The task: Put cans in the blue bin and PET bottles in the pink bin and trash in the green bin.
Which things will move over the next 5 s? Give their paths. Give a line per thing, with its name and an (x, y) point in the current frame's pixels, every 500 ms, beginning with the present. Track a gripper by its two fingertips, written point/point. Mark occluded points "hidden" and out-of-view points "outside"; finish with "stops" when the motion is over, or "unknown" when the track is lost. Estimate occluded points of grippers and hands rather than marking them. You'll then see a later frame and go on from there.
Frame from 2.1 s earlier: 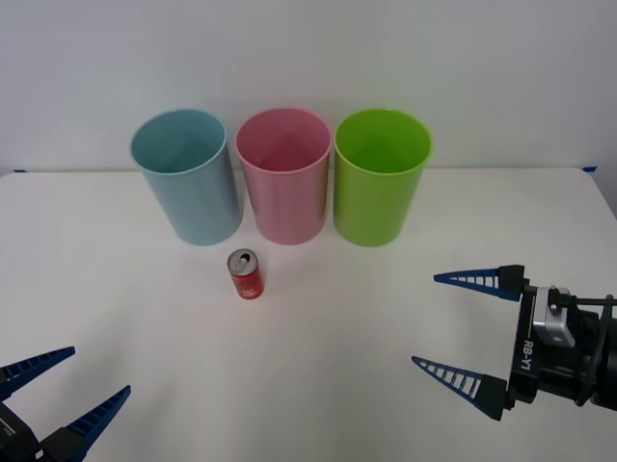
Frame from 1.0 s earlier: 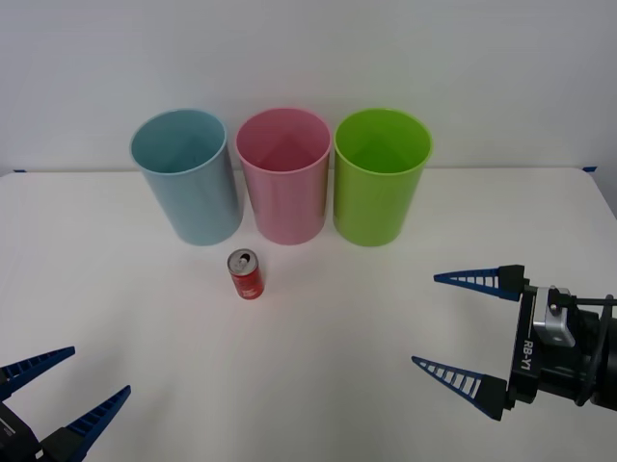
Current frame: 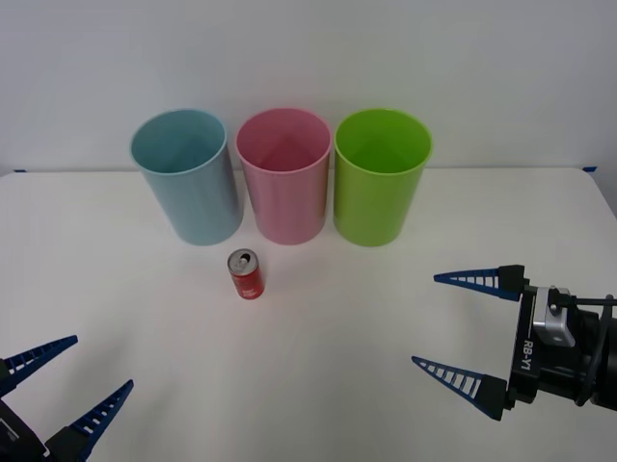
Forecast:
robot's left gripper: (127, 385)/(76, 343) (129, 377)/(80, 334) (156, 370)/(108, 329) (198, 340)/(148, 308) (226, 324)/(177, 296) (250, 308)/(202, 283) (264, 289)/(217, 266) (271, 279)/(225, 257) (274, 275)/(229, 253) (267, 269)/(239, 255) (256, 264)/(252, 262)

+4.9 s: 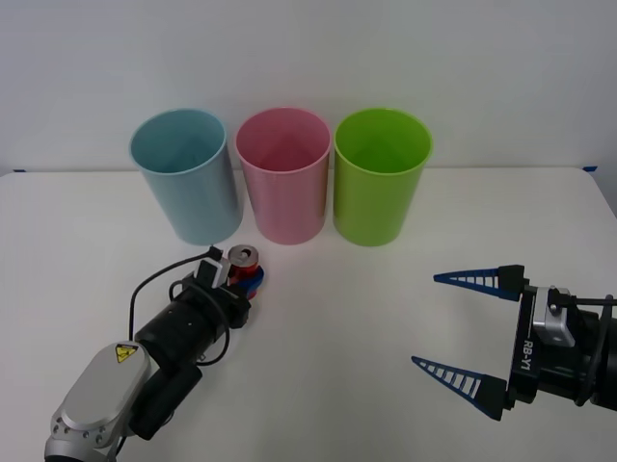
red soda can: (243, 272) (241, 271) (233, 278) (211, 283) (183, 259) (146, 219) (112, 171) (116, 114) (124, 101) (131, 88) (143, 89)
robot's left gripper: (256, 264)/(252, 262) (254, 261)/(250, 259) (248, 268)/(244, 266) (227, 272)/(223, 270) (200, 249)/(196, 247) (163, 204)/(159, 202) (122, 158)/(117, 157) (134, 88)/(128, 87) (137, 67)/(131, 66) (144, 53)/(139, 52) (159, 80)/(154, 79)

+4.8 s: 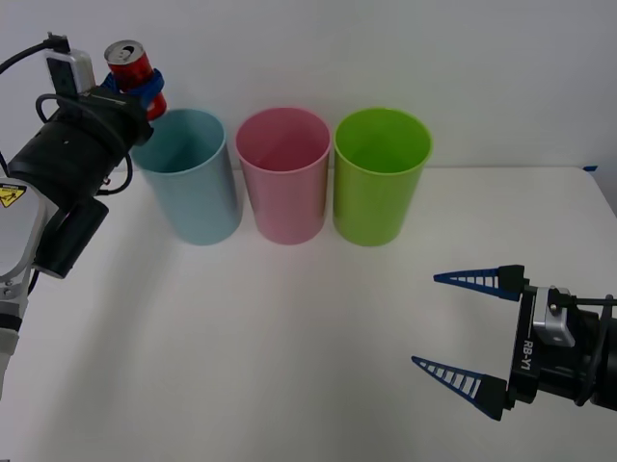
red soda can: (136, 80) (152, 100) (155, 103) (156, 105) hidden (196, 182) hidden hidden hidden hidden hidden
robot's left gripper: (150, 69)/(145, 68) (168, 91)/(163, 90) (170, 95)/(165, 94) (183, 100)/(151, 91) (195, 99)/(140, 82) (193, 81)/(137, 66) (178, 47)/(120, 33) (114, 32)/(56, 19) (54, 84)/outside (37, 179)/outside (58, 258)/(9, 224)

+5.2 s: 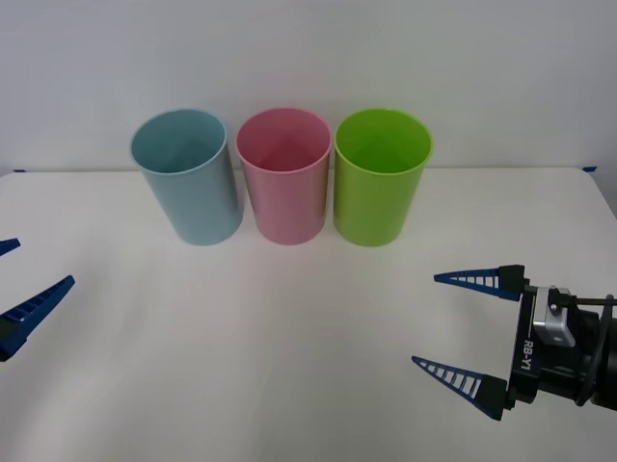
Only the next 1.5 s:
robot's left gripper: (69, 285)/(19, 250) (94, 337)/(45, 301) (107, 355)/(57, 319) (115, 361)/(65, 323)

